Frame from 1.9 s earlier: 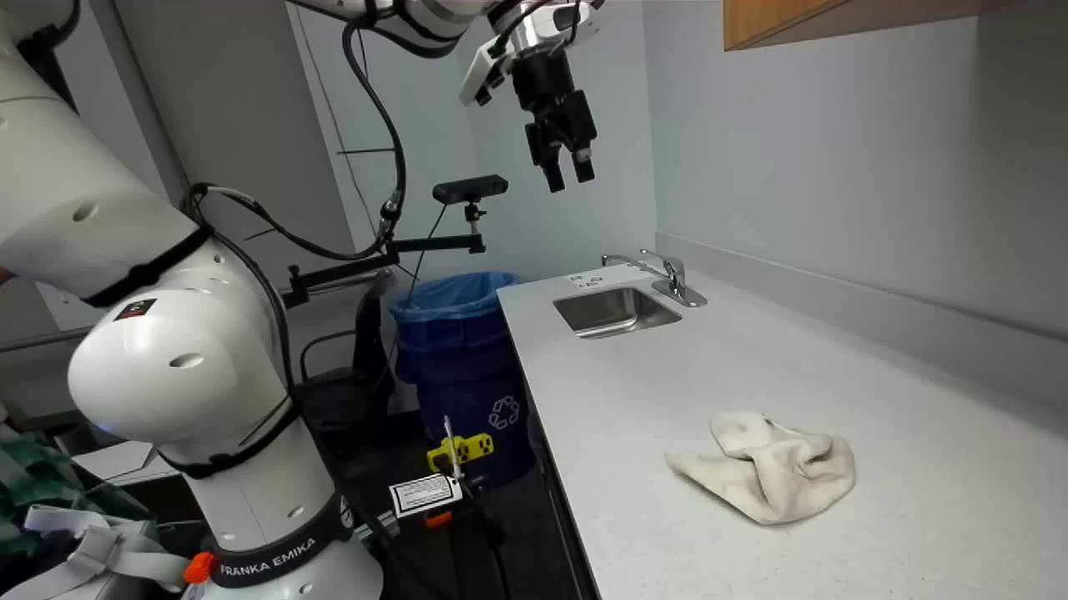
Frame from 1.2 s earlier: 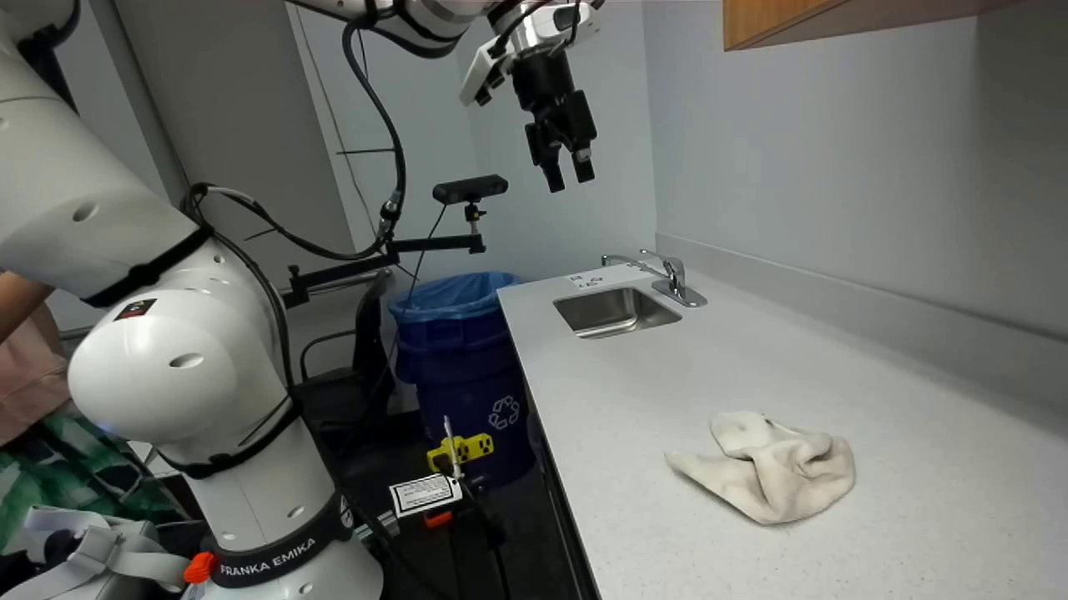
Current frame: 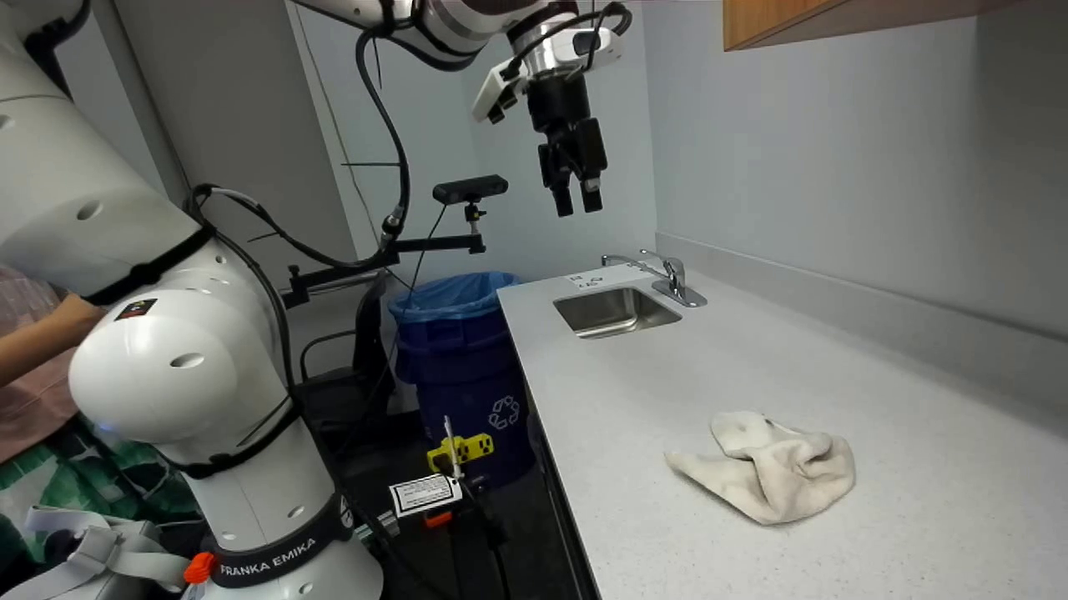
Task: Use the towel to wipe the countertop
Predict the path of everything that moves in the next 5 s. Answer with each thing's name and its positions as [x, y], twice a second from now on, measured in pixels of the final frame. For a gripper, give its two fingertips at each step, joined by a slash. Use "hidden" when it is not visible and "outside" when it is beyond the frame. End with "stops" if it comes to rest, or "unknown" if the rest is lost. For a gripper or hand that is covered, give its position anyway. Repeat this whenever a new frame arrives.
white towel: [769, 468] [769, 468] [769, 468] [769, 468] [769, 468] [769, 468] [768, 469] [768, 470] [751, 432] [731, 385] [674, 366]
gripper: [596, 209]/[570, 214] [595, 270]/[571, 267] [626, 327]/[603, 311] [631, 334]/[608, 317] [659, 364]/[635, 344] [723, 427]/[706, 395] [755, 461]/[752, 423] [749, 487]/[749, 451] [754, 465]/[753, 451] [725, 380]/[723, 377] [656, 329]/[654, 327]

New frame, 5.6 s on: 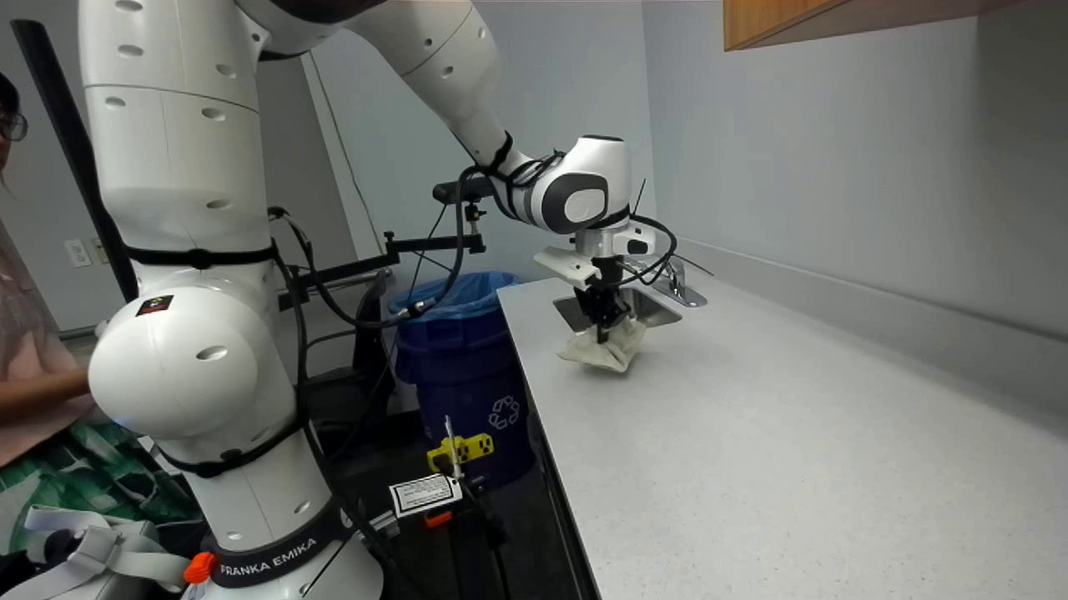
white towel: [604, 345] [590, 352] [576, 360] [568, 367] [643, 373] [670, 370] [601, 361] [582, 358] [622, 361] [661, 364] [642, 363]
gripper: [604, 341]/[600, 339] [601, 345]/[598, 343] [566, 365]/[563, 362] [567, 372]/[564, 370] [646, 377]/[642, 375] [684, 376]/[681, 375] [606, 363]/[604, 361] [557, 365]/[555, 362] [622, 373]/[619, 371] [684, 374]/[681, 372] [642, 366]/[640, 363]

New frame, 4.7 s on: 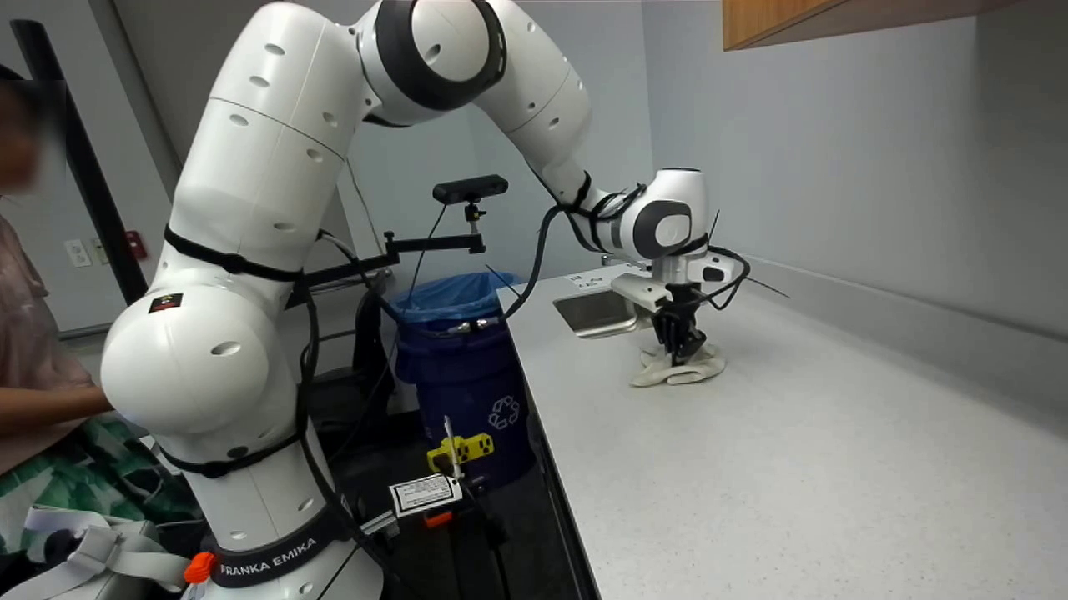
white towel: [679, 365] [609, 362] [582, 362] [621, 367] [676, 370] [672, 365] stops
gripper: [679, 372]/[676, 370] [599, 363]/[596, 360] [565, 367]/[563, 364] [623, 373]/[621, 371] [677, 376]/[674, 374] [680, 373]/[678, 371] [667, 358]/[665, 356] [664, 351]/[648, 339] [666, 329]/[636, 313] [650, 301]/[617, 288] [631, 285]/[596, 276]

